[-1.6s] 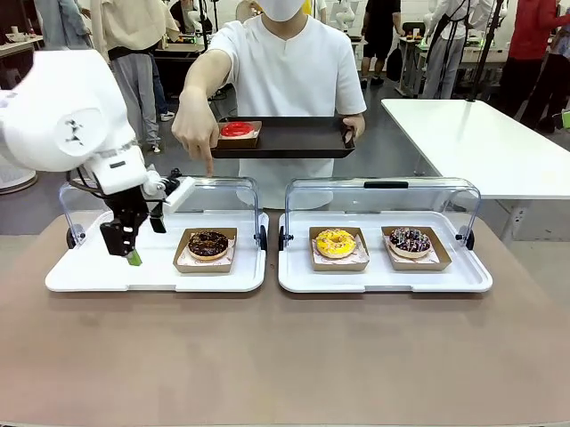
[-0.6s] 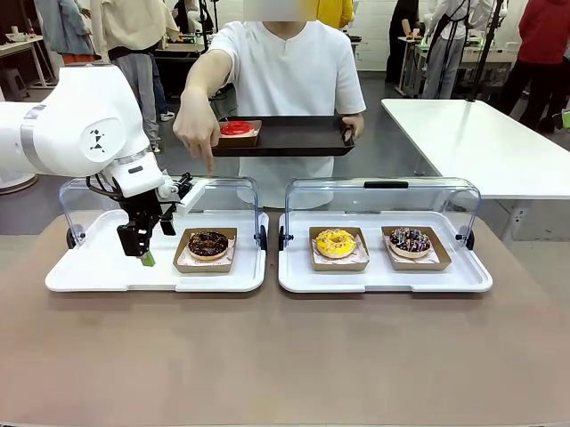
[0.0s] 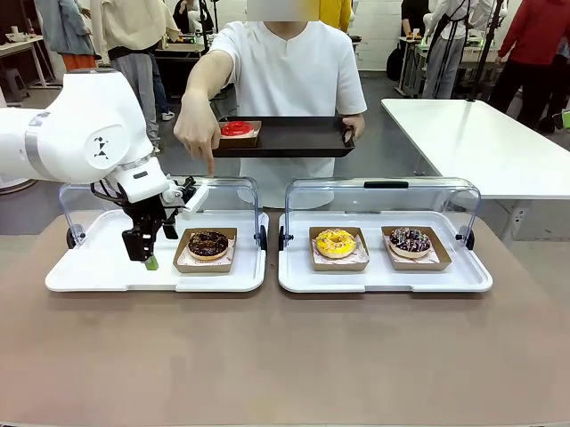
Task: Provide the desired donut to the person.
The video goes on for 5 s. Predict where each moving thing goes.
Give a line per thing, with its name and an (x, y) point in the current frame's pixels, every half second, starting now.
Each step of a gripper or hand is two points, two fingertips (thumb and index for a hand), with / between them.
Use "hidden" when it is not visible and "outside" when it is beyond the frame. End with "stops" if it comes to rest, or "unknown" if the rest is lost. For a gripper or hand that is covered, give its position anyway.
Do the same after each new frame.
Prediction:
chocolate donut in brown paper box: (206, 249) (206, 249) (206, 249) (206, 249) (206, 249) (206, 249) (206, 249) (206, 250) (201, 246) (179, 232) (167, 218)
hand on the left: (216, 146)/(212, 175) (215, 147)/(211, 176) (215, 147)/(211, 174) (215, 145)/(212, 169) (215, 143)/(212, 165) (198, 116)/(194, 124) (208, 124)/(209, 133) (209, 124)/(213, 134) (206, 120)/(212, 131) stops
robot's left gripper: (154, 268)/(173, 240) (169, 282)/(183, 253) (175, 280)/(185, 251) (176, 279)/(186, 251) (177, 283)/(186, 255) (180, 283)/(188, 260) (183, 278)/(187, 267) (184, 272)/(185, 271) (183, 267)/(183, 266) (150, 250)/(150, 250) (128, 211)/(129, 210)

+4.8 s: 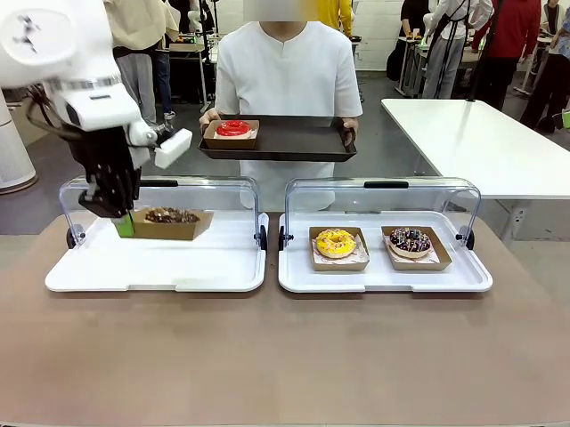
chocolate donut in brown paper box: (167, 223) (169, 211) (171, 198) (173, 185) (174, 185) (174, 185) (174, 185) (219, 161) (263, 136) (292, 131) (297, 140)
red donut in brown paper box: (232, 133) (229, 134) (227, 135) (224, 135) (216, 149) (213, 156) (211, 156) (210, 154) (208, 152) stops
black serving tray: (278, 138) (276, 138) (274, 139) (272, 140) (268, 152) (267, 160) (266, 160) (265, 158) (263, 156) stops
hand on the left: (203, 122)/(209, 132) (201, 122)/(207, 132) (199, 121)/(204, 132) (197, 121)/(201, 133) (189, 133)/(194, 145) (184, 137)/(191, 149) (182, 137)/(190, 149) (180, 136)/(188, 148) (179, 134)/(187, 146) stops
hand on the right: (345, 124)/(346, 143) (344, 121)/(346, 144) (343, 119)/(346, 144) (343, 117)/(346, 145) (339, 122)/(348, 157) (339, 127)/(350, 165) (338, 128)/(349, 165) (338, 127)/(348, 164) (338, 127)/(347, 163) stops
robot's left gripper: (128, 231)/(129, 231) (133, 197)/(134, 196) (137, 197)/(137, 197) (137, 197)/(137, 197) (137, 197)/(137, 197) (136, 197)/(137, 197) (137, 196)/(137, 195) (148, 131)/(148, 131) (232, 133)/(233, 133) (268, 140)/(268, 140) (274, 152)/(274, 151)

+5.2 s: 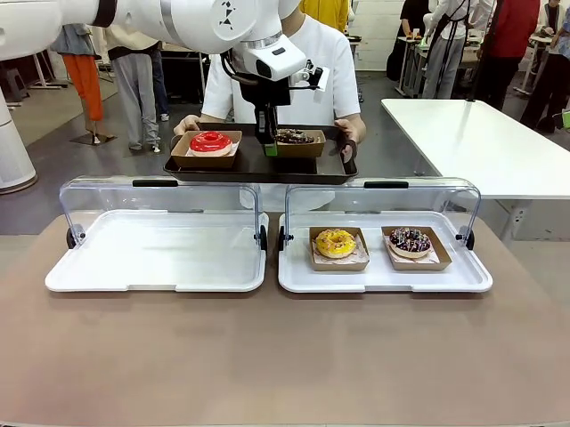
chocolate donut in brown paper box: (296, 143) (295, 146) (295, 149) (295, 152) (295, 152) (296, 152) (296, 146) (296, 141) (291, 140) (302, 137) (337, 132)
red donut in brown paper box: (208, 149) (208, 149) (208, 149) (208, 149) (209, 149) (210, 149) (215, 143) (217, 138) (213, 138) (226, 137) (266, 135)
black serving tray: (263, 153) (263, 153) (263, 152) (264, 152) (265, 152) (265, 152) (268, 147) (269, 142) (265, 141) (276, 139) (310, 135)
hand on the left: (177, 132)/(185, 144) (178, 132)/(185, 144) (178, 132)/(185, 144) (178, 132)/(185, 144) (179, 132)/(186, 144) (180, 132)/(187, 144) (186, 126)/(190, 138) (190, 122)/(193, 133) (189, 121)/(190, 132) (202, 122)/(203, 133) (237, 126)/(240, 136)
hand on the right: (336, 123)/(346, 159) (335, 122)/(346, 159) (334, 122)/(346, 159) (333, 122)/(346, 158) (334, 121)/(347, 158) (334, 121)/(347, 157) (335, 117)/(347, 151) (335, 113)/(346, 145) (330, 111)/(342, 143) (334, 109)/(347, 138) (352, 107)/(365, 127)
robot's left gripper: (273, 154)/(273, 154) (272, 162)/(272, 161) (269, 167)/(273, 151) (269, 166)/(274, 149) (268, 166)/(274, 144) (266, 167)/(273, 144) (229, 160)/(241, 139) (170, 186)/(191, 158) (137, 205)/(159, 173) (138, 206)/(161, 174) (115, 199)/(136, 167)

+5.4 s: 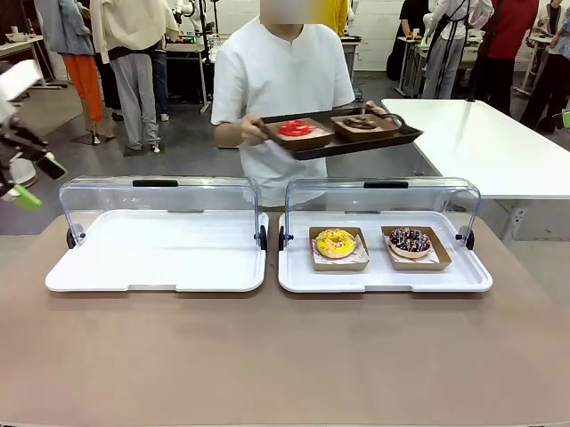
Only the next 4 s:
chocolate donut in brown paper box: (364, 127) (402, 115) (431, 105) (459, 112) (479, 122) (485, 133) (488, 140) stops
red donut in brown paper box: (298, 133) (365, 126) (425, 120) (470, 127) (500, 137) (506, 150) (509, 158) stops
black serving tray: (338, 133) (383, 123) (423, 115) (458, 121) (483, 130) (489, 143) (492, 150) stops
hand on the left: (265, 129)/(269, 138) (331, 123)/(340, 133) (392, 121)/(405, 130) (447, 132)/(452, 139) (485, 146)/(482, 151) (493, 158)/(491, 165) (496, 165)/(494, 173) stops
hand on the right: (367, 106)/(379, 118) (378, 98)/(393, 105) (387, 92)/(405, 96) (409, 100)/(425, 104) (429, 110)/(444, 113) (440, 120)/(452, 124) (447, 126)/(458, 132) stops
robot's left gripper: (40, 207)/(64, 177) (30, 195)/(52, 169) (13, 213)/(23, 189) (14, 214)/(26, 188) (7, 214)/(19, 189) stops

